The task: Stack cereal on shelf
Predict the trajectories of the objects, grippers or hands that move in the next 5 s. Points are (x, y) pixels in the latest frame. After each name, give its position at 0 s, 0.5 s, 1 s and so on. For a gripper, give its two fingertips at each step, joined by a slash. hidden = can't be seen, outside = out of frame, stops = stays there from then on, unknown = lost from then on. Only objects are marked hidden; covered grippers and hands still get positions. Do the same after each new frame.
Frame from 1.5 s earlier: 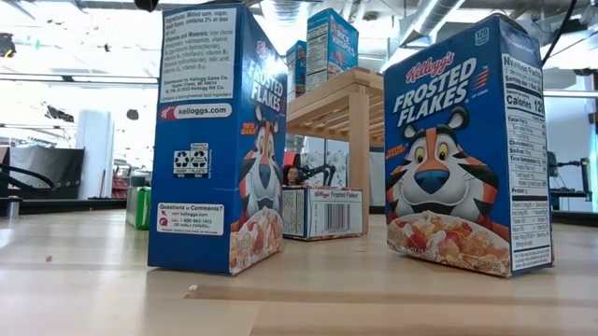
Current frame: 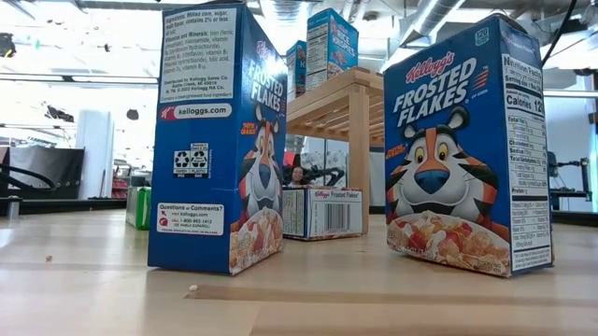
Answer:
light blue Rice Krispies box: hidden hidden hidden hidden hidden hidden (372, 25) (370, 26) (362, 30) stops
robot's right gripper: outside outside outside outside outside (389, 2)/(373, 19) (385, 25)/(371, 38) (384, 35)/(371, 47) (377, 44)/(363, 57) (371, 52)/(359, 65) (375, 56)/(356, 77)

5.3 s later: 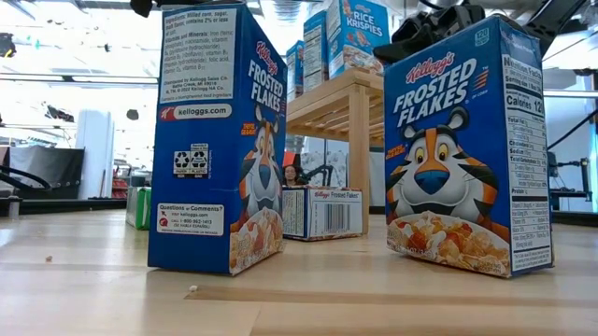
light blue Rice Krispies box: (358, 34) (361, 35) (364, 35) stops
robot's left gripper: outside (216, 0)/outside (216, 0)/outside outside (267, 35)/(281, 14) (303, 57)/(304, 55) (308, 69)/(308, 68) (311, 69)/(312, 68) (312, 67)/(312, 67) (283, 38)/(283, 37) (200, 29)/(199, 15)
robot's right gripper: (374, 62)/(355, 83) (380, 58)/(360, 81) (389, 71)/(371, 93) (411, 76)/(396, 95) (410, 75)/(401, 89) (409, 78)/(402, 88) (409, 78)/(402, 88) (407, 80)/(401, 90) (406, 79)/(400, 89) (427, 73)/(422, 83) (495, 101)/(488, 114)

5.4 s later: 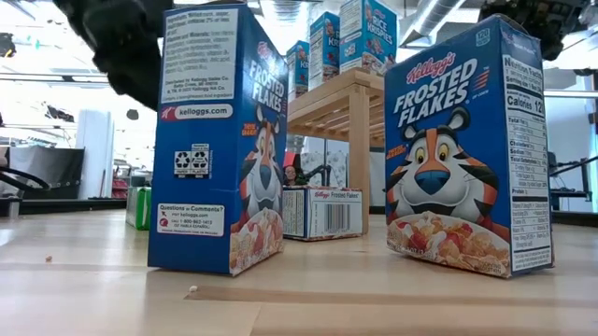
green Apple Jacks box: (161, 208) (161, 208) (150, 198) (139, 189) (140, 189) (141, 189) (142, 189) (138, 189) (124, 179) (135, 61) hidden
robot's left gripper: (175, 114)/(177, 107) (146, 178)/(148, 175) (113, 195)/(114, 194) (75, 203)/(75, 203) (45, 183)/(44, 181) (146, 49)/(128, 17) (168, 112)/(124, 89) (167, 175)/(122, 172) (143, 201)/(121, 200) (157, 108)/(147, 91) outside
robot's right gripper: (494, 100)/(490, 115) (489, 95)/(488, 110) (486, 81)/(483, 100) (466, 69)/(460, 91) (478, 9)/(469, 36) (494, 23)/(481, 51) (508, 27)/(490, 58) (508, 32)/(491, 61) (506, 33)/(490, 61) (470, 8)/(457, 39) outside

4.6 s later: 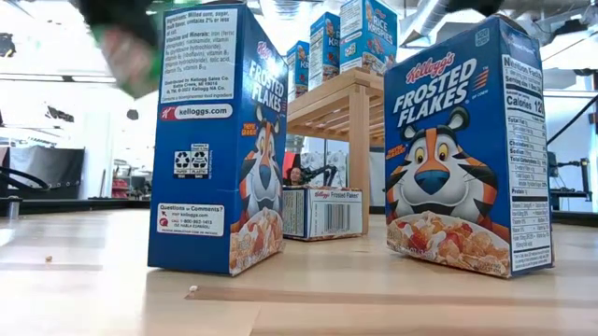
robot's left gripper: (166, 80)/(159, 60) outside outside outside outside outside outside outside outside outside outside
robot's right gripper: outside/(451, 28) outside outside outside outside outside outside outside outside outside outside

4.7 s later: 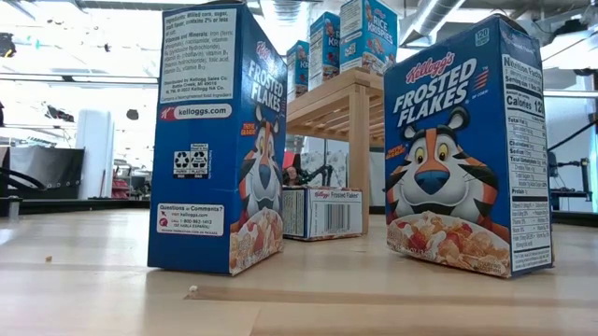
green Apple Jacks box: hidden hidden hidden hidden hidden hidden (392, 31) (379, 47) hidden hidden hidden
robot's left gripper: outside outside outside outside (276, 1)/outside (278, 0)/outside outside (277, 8)/outside (275, 12)/outside (273, 18)/(285, 1) (274, 20)/(285, 3)
robot's right gripper: outside (375, 7)/(366, 17) (365, 44)/(354, 52) (392, 51)/(381, 60) (383, 50)/(370, 56) (384, 28)/(376, 40) (406, 21)/(399, 32) (381, 44)/(372, 52) (362, 66)/(351, 73) (361, 72)/(350, 77) (354, 82)/(343, 87)

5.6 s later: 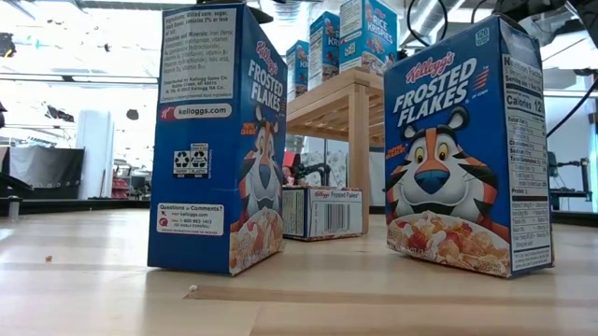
robot's left gripper: (273, 20)/(285, 4) (273, 20)/(285, 4) (273, 23)/(285, 6) (273, 23)/(285, 7) (273, 23)/(285, 6) (280, 11)/outside (257, 16)/outside (240, 32)/(244, 8) (240, 39)/(243, 22) (241, 43)/(245, 30) (240, 45)/(244, 32)
robot's right gripper: (353, 82)/(342, 88) (355, 87)/(343, 94) (361, 90)/(346, 100) (373, 89)/(354, 102) (387, 88)/(371, 103) (391, 15)/(378, 31) (382, 13)/(381, 27) (431, 57)/(440, 74) (490, 37)/(512, 58) outside outside

